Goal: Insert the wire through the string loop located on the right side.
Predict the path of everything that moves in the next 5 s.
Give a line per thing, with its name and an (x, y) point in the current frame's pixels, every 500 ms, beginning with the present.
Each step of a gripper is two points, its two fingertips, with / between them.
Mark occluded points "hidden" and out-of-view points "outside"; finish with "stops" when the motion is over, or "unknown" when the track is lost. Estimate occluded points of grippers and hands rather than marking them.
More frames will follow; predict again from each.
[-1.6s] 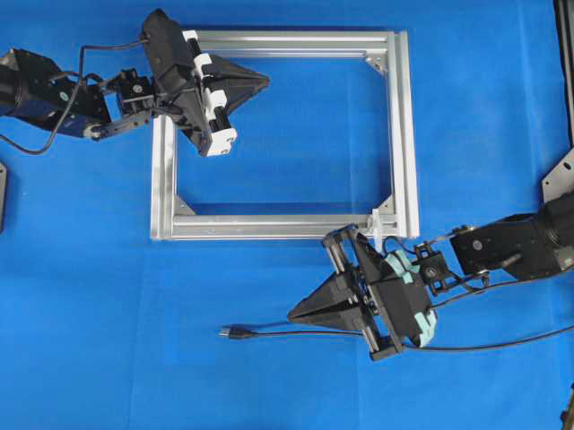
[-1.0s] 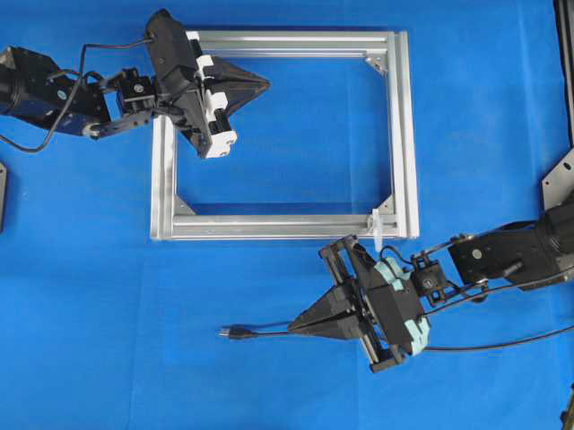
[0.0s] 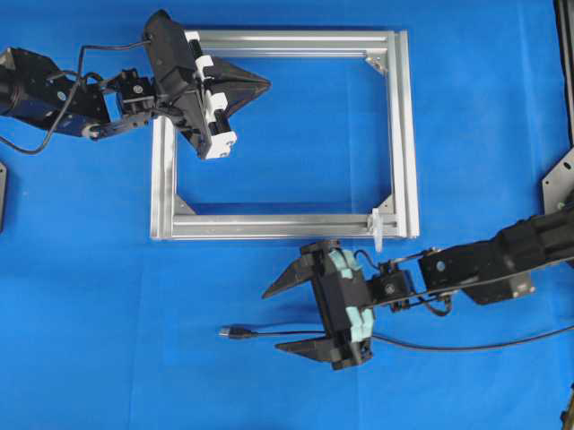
black wire with plug: (393, 341) (393, 337) (393, 334) (392, 335) (391, 337) (392, 338) (394, 337) (397, 335) (431, 313) (466, 286) (478, 266)
robot's left gripper: (267, 84)/(268, 88) (265, 86)/(266, 89) (265, 86)/(266, 89) (265, 86)/(266, 90) (266, 88)/(267, 91) (266, 89)/(267, 93) (266, 90)/(267, 93) (266, 90)/(267, 94) (267, 97)/(268, 101) stops
robot's right gripper: (276, 353)/(264, 294) (268, 355)/(260, 298) (265, 328)/(264, 326) (266, 329)/(265, 328) (266, 338)/(265, 336) (267, 338)/(267, 337) (267, 338)/(267, 336) (268, 337)/(268, 336) (352, 318)/(351, 316) (427, 287)/(427, 286) (444, 279)/(443, 278)

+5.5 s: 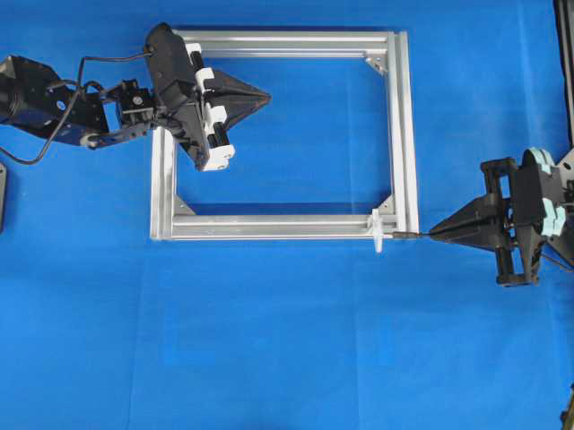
black wire with plug: (477, 236) (477, 234) (477, 234) (477, 234) (477, 234) (475, 235) (463, 240) (447, 245) stops
robot's left gripper: (267, 97)/(268, 101) (267, 99)/(268, 102) (268, 100)/(269, 103) (268, 100)/(269, 104) (268, 100)/(269, 104) (267, 101)/(269, 104) (271, 102)/(272, 106) (275, 113)/(276, 117) (276, 193)/(276, 197) (262, 278)/(261, 282) (305, 267)/(305, 271)
robot's right gripper: (436, 236)/(436, 234) (435, 233)/(435, 231) (435, 233)/(435, 231) (435, 232)/(435, 231) (435, 233)/(435, 231) (435, 233)/(435, 231) (407, 236)/(407, 234) (374, 237)/(374, 236) stops

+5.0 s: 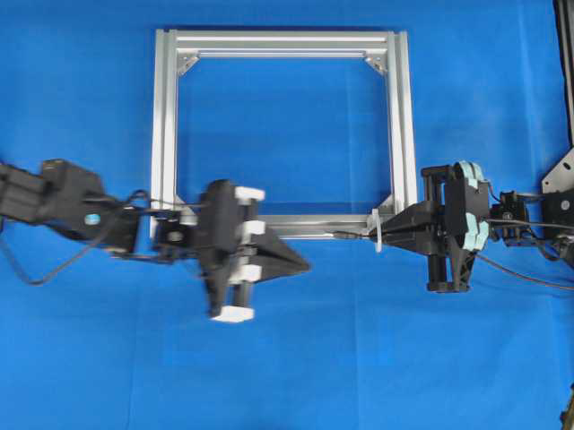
robot's left gripper: (310, 266)/(309, 270) (358, 263)/(358, 267) (357, 256)/(357, 260) (358, 224)/(357, 284) (358, 218)/(358, 278) (351, 221)/(351, 278) (351, 221)/(351, 278) (349, 232)/(349, 267) (347, 241)/(347, 249) stops
robot's right gripper: (374, 237)/(374, 236) (374, 237)/(374, 236) (374, 237)/(374, 236) (374, 237)/(374, 236) (374, 237)/(374, 236) (374, 237)/(374, 236) (374, 237)/(374, 235) (374, 237)/(374, 236) (374, 238)/(374, 236) (380, 239)/(380, 230) (391, 249)/(396, 195)

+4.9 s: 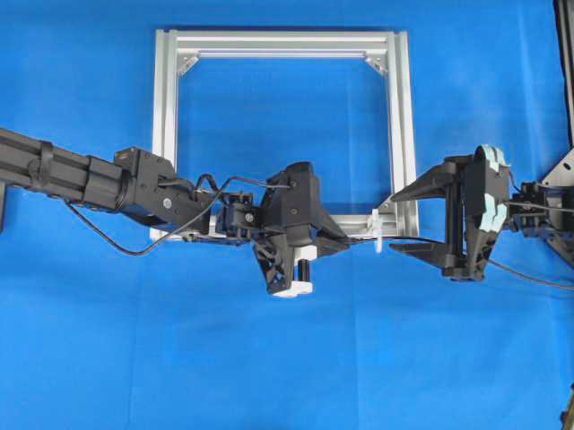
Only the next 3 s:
black wire with plug: (447, 245) (430, 252) (404, 247) (378, 242) (352, 237) stops
robot's left gripper: (348, 241)/(348, 250) (321, 245)/(321, 253) (218, 229)/(217, 238) (143, 219)/(142, 228) (136, 221)/(135, 229) (138, 213)/(136, 242) (139, 202)/(134, 252)

